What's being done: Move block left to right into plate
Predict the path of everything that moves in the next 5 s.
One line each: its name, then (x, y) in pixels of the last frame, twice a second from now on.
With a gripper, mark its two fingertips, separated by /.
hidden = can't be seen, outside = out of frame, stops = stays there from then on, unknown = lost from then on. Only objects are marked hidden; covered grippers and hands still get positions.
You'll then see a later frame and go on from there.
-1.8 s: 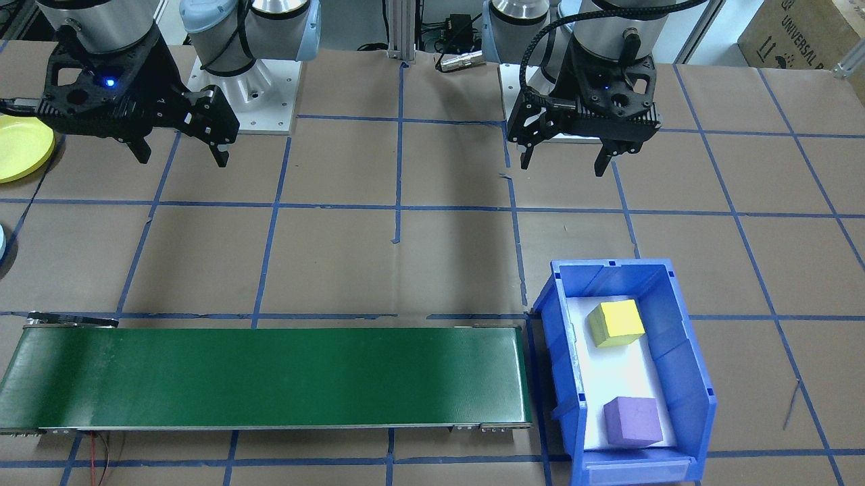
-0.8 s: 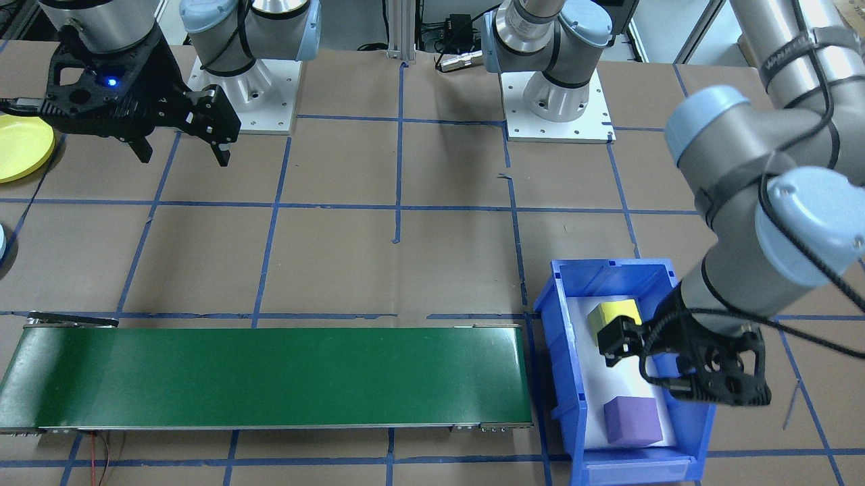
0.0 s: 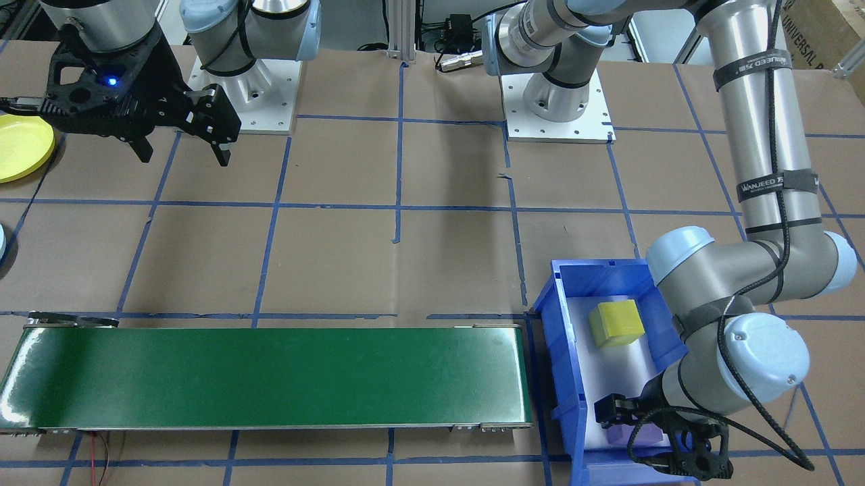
purple cube: (632, 420) (641, 426) (624, 420) (554, 394) (497, 375) (458, 369) (432, 367) (410, 366) (390, 366) (372, 366) (350, 366)
right gripper: (604, 416)/(662, 420) (615, 421)/(670, 427) (598, 415)/(652, 423) (529, 390)/(582, 398) (473, 370)/(529, 377) (439, 355)/(504, 363) (484, 341)/(548, 349) (558, 328)/(618, 335) (593, 322)/(650, 328) (593, 323)/(646, 329) (602, 326)/(654, 332)

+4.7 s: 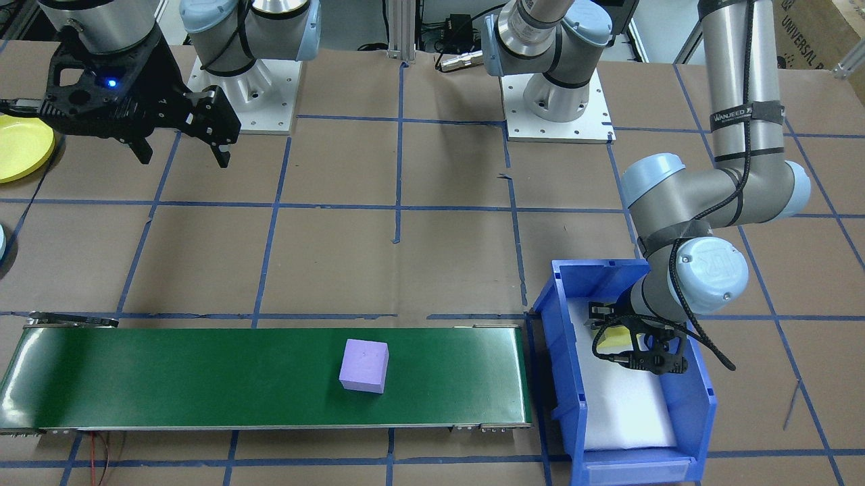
purple cube: (364, 366) (340, 366) (320, 366) (300, 366) (279, 366) (257, 366) (234, 366) (211, 367) (189, 367) (165, 367) (141, 367)
yellow cube: (619, 325) (634, 329) (569, 346) (495, 364) (457, 369) (438, 369) (417, 369) (395, 369) (372, 370) (349, 370) (325, 370)
left gripper: (146, 162)/(224, 166) (144, 166)/(222, 170) (92, 213)/(148, 217) (35, 265)/(65, 270) (38, 296)/(57, 307) (71, 317)/(86, 335) (94, 329)/(106, 353) (104, 330)/(116, 358) (115, 332)/(127, 363) (123, 338)/(132, 366) (131, 345)/(138, 368)
right gripper: (593, 324)/(645, 329) (608, 328)/(661, 334) (543, 344)/(595, 351) (469, 361)/(519, 369) (462, 312)/(520, 322) (489, 231)/(557, 243) (506, 184)/(580, 197) (513, 178)/(587, 190) (520, 173)/(593, 184) stops

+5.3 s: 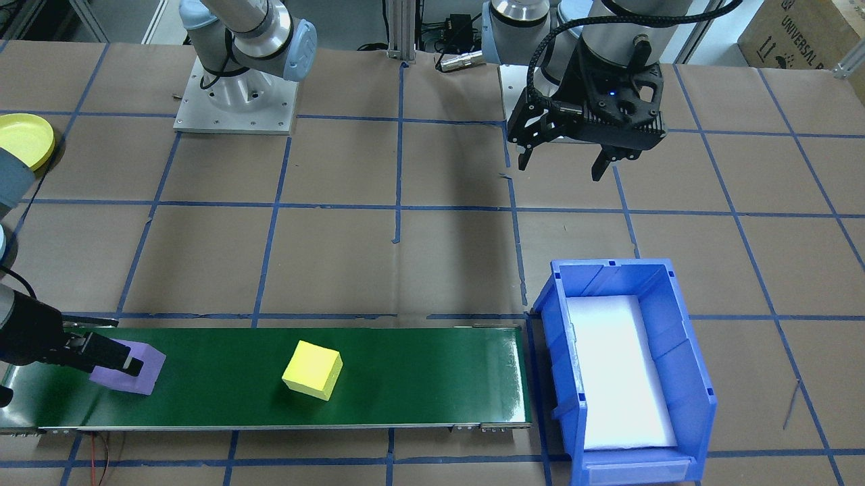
yellow cube: (312, 370) (289, 370) (266, 371) (243, 371) (221, 371) (200, 371) (174, 371) (150, 371) (129, 371) (113, 371) (91, 371)
left gripper: (135, 348)/(141, 370) outside outside outside outside outside outside outside (17, 336)/(26, 353) (77, 357)/(76, 385) (96, 362)/(96, 390)

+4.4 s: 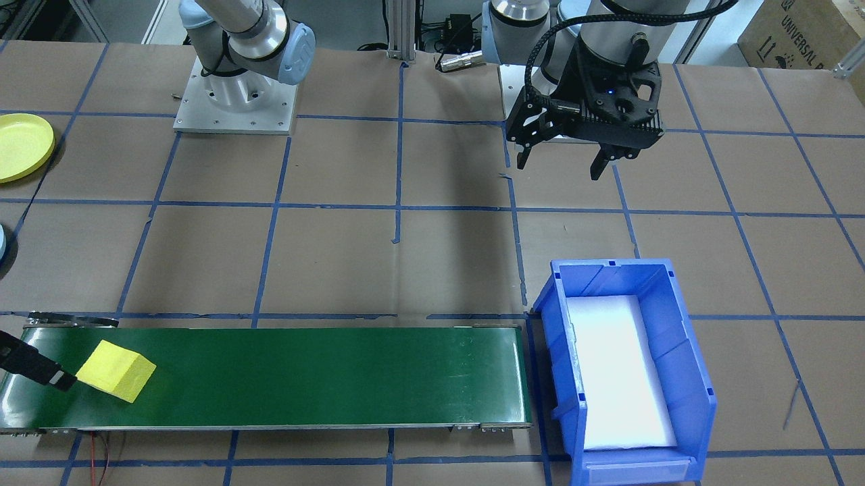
yellow cube: (116, 371) (94, 371) (68, 351) (32, 291) (0, 234) (1, 195) (2, 156) (4, 131) (9, 130) (14, 130) (16, 130)
left gripper: (74, 356)/(73, 385) (93, 361)/(93, 390) (105, 364)/(107, 393) outside outside outside outside (4, 122)/(9, 140) outside outside outside

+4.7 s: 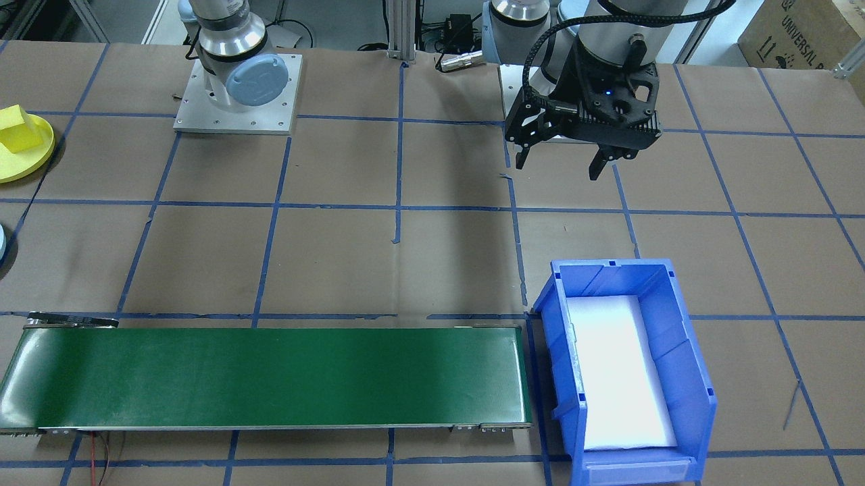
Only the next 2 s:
left gripper: outside outside (131, 165)/(207, 175) (139, 164)/(215, 173) (153, 163)/(233, 168)

